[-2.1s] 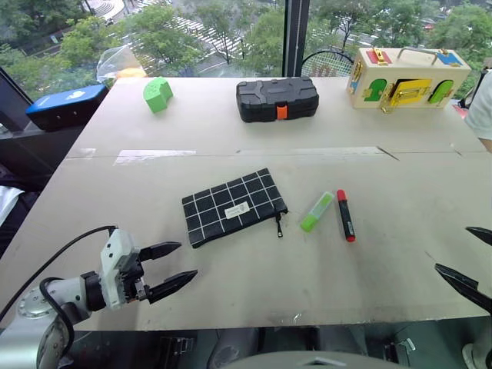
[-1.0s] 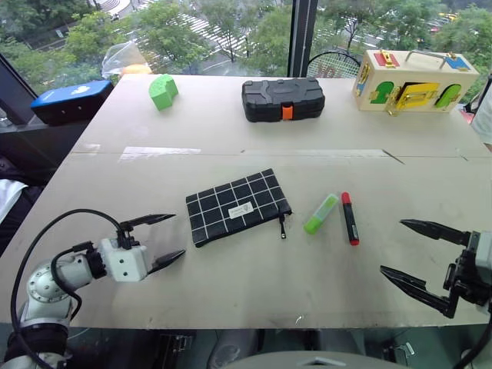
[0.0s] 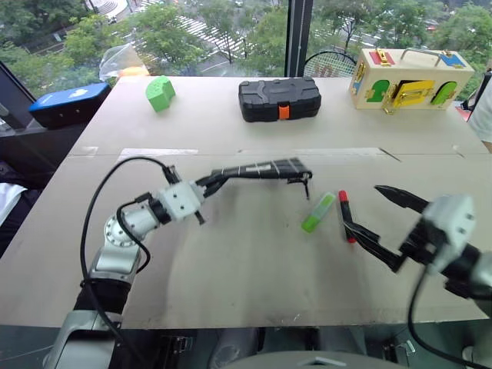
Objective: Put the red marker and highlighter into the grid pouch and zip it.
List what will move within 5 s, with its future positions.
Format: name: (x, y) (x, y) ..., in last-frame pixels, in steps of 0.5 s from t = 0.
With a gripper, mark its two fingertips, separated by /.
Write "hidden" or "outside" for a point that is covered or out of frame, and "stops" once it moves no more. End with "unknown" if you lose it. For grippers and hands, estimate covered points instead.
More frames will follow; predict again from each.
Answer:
black grid pouch: (263, 169) (281, 155) (296, 158) (295, 161) (293, 165) (298, 159) (300, 158) (299, 162) (298, 171) (298, 171) (299, 177)
left gripper: (227, 174)/(229, 176) (247, 163)/(249, 165) (263, 163)/(265, 165) (263, 162)/(265, 165) (263, 161)/(265, 165) (264, 161)/(267, 164) (266, 161)/(268, 163) (266, 163)/(268, 166) (265, 169)/(267, 172) (266, 178)/(268, 181) (267, 176)/(269, 180)
right gripper: (374, 187)/(344, 223) (349, 171)/(328, 189) (327, 158)/(319, 161) (330, 161)/(327, 163) (330, 171)/(327, 174) (335, 165)/(332, 167) (331, 166)/(328, 168) (329, 171)/(326, 173) (318, 181)/(315, 183) (309, 182)/(306, 184) (283, 184)/(280, 187)

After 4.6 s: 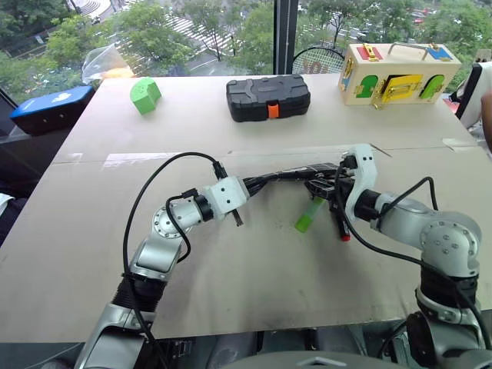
red-capped black marker: (341, 214) (341, 214) (341, 214) (341, 214) (341, 214) (341, 215) (343, 216) (344, 215) (344, 215) (355, 208) (351, 194)
left gripper: (266, 178)/(268, 181) (267, 176)/(270, 179) (269, 175)/(271, 178) (270, 173)/(272, 177) (271, 172)/(273, 175) (274, 176)/(276, 179) (274, 184)/(276, 187) (271, 176)/(273, 179) (268, 169)/(270, 172) (268, 167)/(271, 170) (273, 173)/(275, 176)
right gripper: (307, 181)/(304, 183) (277, 185)/(274, 188) (270, 189)/(261, 196) (299, 185)/(287, 194) (309, 176)/(304, 180) (297, 174)/(291, 182) (316, 166)/(290, 196) (328, 187)/(312, 206) (340, 208)/(333, 216) (364, 213)/(358, 219) (369, 202)/(361, 211)

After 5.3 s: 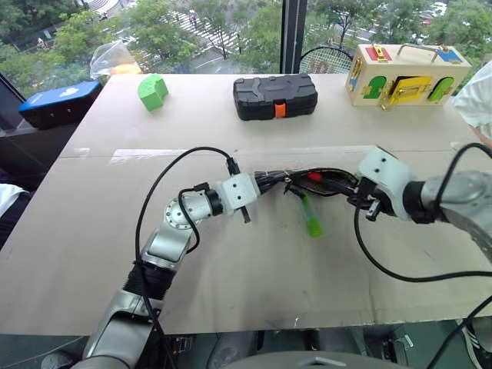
black grid pouch: (307, 181) (299, 168) (291, 156) (295, 167) (299, 178) (299, 181) (292, 178) (298, 175) (302, 174) (304, 173) (306, 173)
red-capped black marker: (337, 185) (315, 172) (298, 155) hidden hidden hidden hidden hidden hidden hidden hidden
green highlighter: (311, 214) (310, 214) (311, 212) (318, 206) (326, 201) (327, 192) (311, 184) (311, 176) hidden hidden hidden
left gripper: (277, 178)/(278, 181) (266, 167)/(268, 171) (259, 162)/(262, 165) (265, 171)/(267, 174) (270, 179)/(272, 183) (275, 190)/(277, 194) (267, 190)/(270, 194) (270, 177)/(272, 180) (274, 173)/(276, 176) (272, 175)/(274, 178) (270, 176)/(273, 180)
right gripper: (353, 192)/(347, 199) (335, 194)/(323, 209) (323, 201)/(304, 219) (332, 201)/(316, 217) (340, 201)/(329, 215) (335, 184)/(327, 201) (340, 167)/(322, 194) (319, 179)/(296, 200) (286, 176)/(279, 193) (280, 176)/(275, 186) (274, 175)/(271, 180)

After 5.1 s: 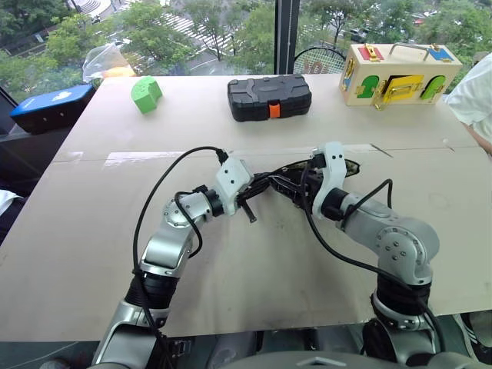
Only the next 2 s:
black grid pouch: (307, 173) (307, 175) (308, 178) (307, 173) (299, 191)
left gripper: (270, 177)/(272, 180) (270, 177)/(272, 180) (271, 177)/(274, 180) (272, 176)/(274, 179) (269, 194)/(274, 208)
right gripper: (273, 175)/(270, 178) (281, 175)/(278, 178) (292, 176)/(289, 179) (361, 176)/(357, 179) (367, 208)/(363, 211)

